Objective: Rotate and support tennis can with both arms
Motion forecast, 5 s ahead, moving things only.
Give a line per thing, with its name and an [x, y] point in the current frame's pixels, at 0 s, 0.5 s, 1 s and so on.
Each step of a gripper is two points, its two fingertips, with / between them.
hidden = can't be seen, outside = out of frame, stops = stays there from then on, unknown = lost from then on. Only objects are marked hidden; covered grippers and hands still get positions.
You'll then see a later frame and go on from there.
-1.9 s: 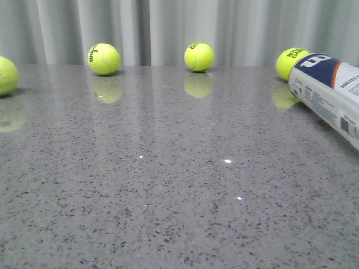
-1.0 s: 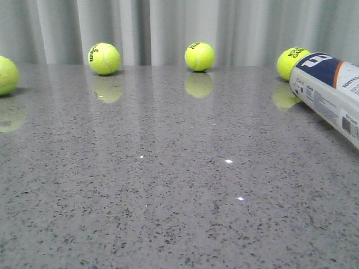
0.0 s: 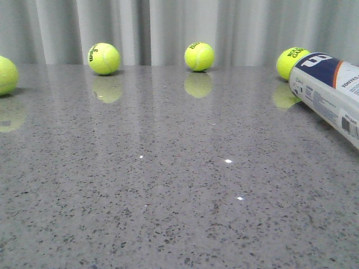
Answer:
white and blue tennis can: [344, 98] [344, 98] [344, 98] [348, 94] [295, 50] [213, 74] [199, 89] [201, 94] stops
robot's right gripper: outside outside [349, 71]/outside [350, 76]/outside [308, 25]/[342, 27] [208, 60]/[210, 45] [208, 87]/[206, 69] [209, 81]/[207, 59] [232, 7]/[234, 6] outside outside

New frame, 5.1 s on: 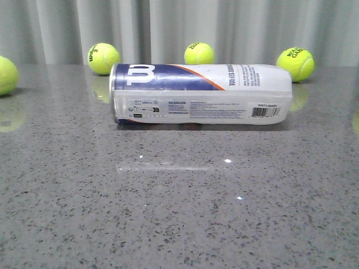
white and blue tennis can: [201, 94] [201, 94] [201, 94] [201, 94] [201, 94] [202, 93] [193, 72] [163, 24] [109, 20] [92, 36] [80, 41]
robot's left gripper: outside outside outside outside [37, 40]/[63, 9] [116, 83]/[137, 50] [152, 63]/[155, 58] outside outside outside outside

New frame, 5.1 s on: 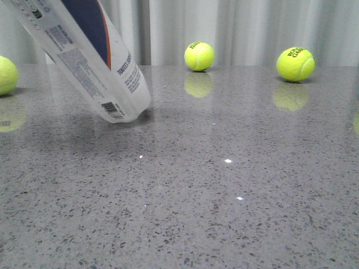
white and blue tennis can: [77, 41] [92, 36] [118, 30] stops

